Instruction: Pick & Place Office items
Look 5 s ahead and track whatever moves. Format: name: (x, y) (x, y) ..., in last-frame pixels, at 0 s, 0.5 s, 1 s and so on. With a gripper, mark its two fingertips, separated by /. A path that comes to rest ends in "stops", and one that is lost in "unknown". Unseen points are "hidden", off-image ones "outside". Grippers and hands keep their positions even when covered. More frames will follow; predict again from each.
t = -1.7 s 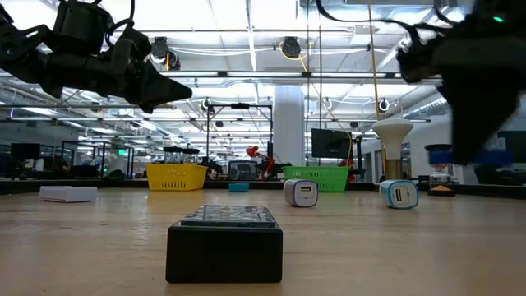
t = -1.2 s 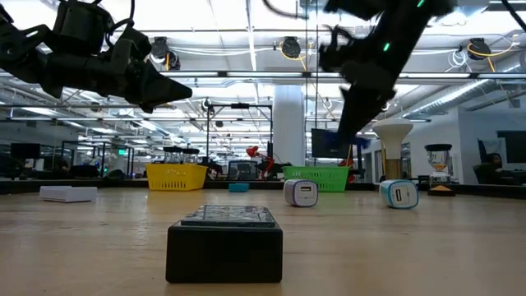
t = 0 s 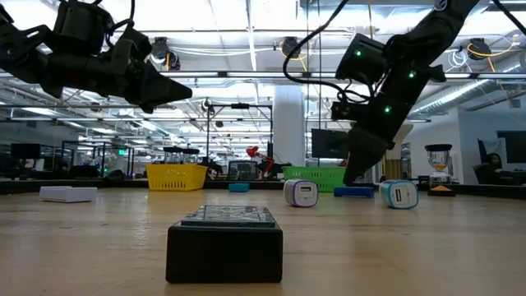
flat blue box: (354, 192) (354, 192) (340, 185) (326, 180) (326, 183) (327, 185) (328, 188) (328, 191) (329, 193) hidden hidden
robot's right gripper: (344, 183)/(351, 178) (363, 197)/(369, 190) (350, 191)/(355, 190) (325, 180)/(332, 190) (322, 173)/(329, 186) (329, 182)/(337, 194) (328, 182)/(337, 195) (327, 180)/(337, 194) (327, 188)/(338, 191) (329, 190)/(334, 189) (311, 142)/(316, 140)

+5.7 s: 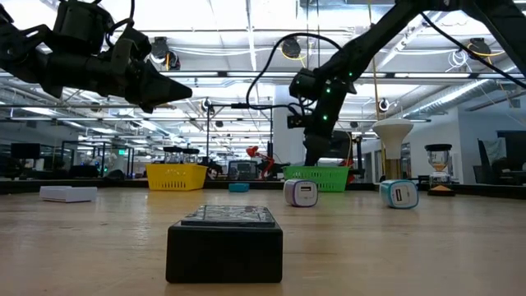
robot's right gripper: (306, 169)/(307, 165) (305, 171)/(306, 166) (302, 170)/(303, 164) (295, 137)/(297, 134) (268, 112)/(269, 112) (299, 113)/(299, 113) (289, 84)/(290, 85) (289, 84)/(290, 85) (290, 102)/(291, 102) (314, 129)/(314, 129) (358, 131)/(364, 132)

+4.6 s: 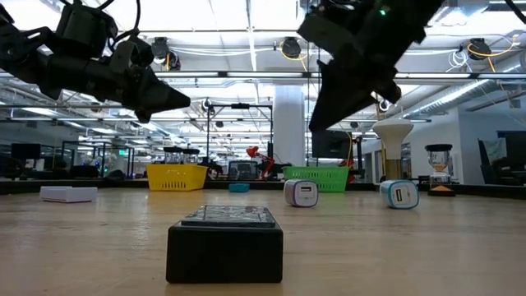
purple and white USB charger: (301, 193) (301, 193) (301, 193) (301, 193) (296, 192) (289, 190) (283, 189) (283, 189) (275, 189) (266, 189) (264, 190)
robot's left gripper: (191, 102)/(190, 100) (191, 93)/(191, 91) (184, 60)/(182, 57) (180, 71)/(178, 68) (180, 87)/(179, 85) (178, 92)/(178, 90) (178, 93)/(178, 90) (174, 100)/(173, 97) (175, 114)/(174, 113) (165, 108)/(164, 106) (158, 117)/(156, 115)
robot's right gripper: (314, 131)/(315, 131) (360, 131)/(368, 131) (329, 140)/(339, 143) (317, 153)/(328, 155) (291, 200)/(319, 198) (300, 196)/(310, 194) (301, 176)/(319, 170) (304, 201)/(309, 189) (290, 205)/(294, 202) (291, 201)/(293, 200) (274, 160)/(276, 160)

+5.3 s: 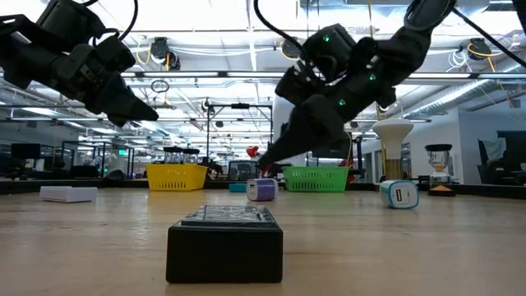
purple and white USB charger: (262, 190) (262, 190) (273, 177) (289, 176) (299, 184) (296, 186) (293, 188) (292, 188) (288, 188) (267, 187) (236, 186)
robot's left gripper: (158, 116)/(157, 114) (158, 115)/(156, 114) (158, 115)/(156, 114) (163, 106)/(162, 104) (163, 106)/(162, 104) (163, 106)/(162, 104) (163, 106)/(162, 104) (177, 112)/(176, 111) (186, 116)/(185, 115) stops
robot's right gripper: (260, 160)/(259, 162) (259, 194)/(255, 193) (261, 187)/(260, 188) (303, 168)/(305, 168) (311, 191)/(312, 189) (303, 193)/(305, 190) (294, 167)/(296, 166) (306, 159)/(308, 160) (301, 178)/(301, 178) (279, 187)/(279, 187) (240, 187)/(240, 187)

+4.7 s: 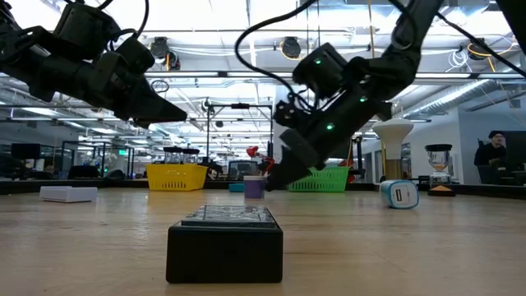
purple and white USB charger: (254, 187) (224, 186) (206, 186) (206, 186) (206, 186) (206, 186) (206, 186) (146, 105) hidden hidden hidden
robot's left gripper: (187, 116)/(186, 114) (187, 116)/(187, 114) (184, 131)/(184, 129) (200, 152)/(201, 147) (214, 170)/(213, 171) (213, 181)/(210, 184) (210, 194)/(208, 196) (153, 126)/(143, 121) outside outside outside
robot's right gripper: (266, 188)/(266, 188) (223, 178)/(223, 178) (229, 161)/(229, 161) (284, 119)/(284, 119) (300, 109)/(300, 109) stops

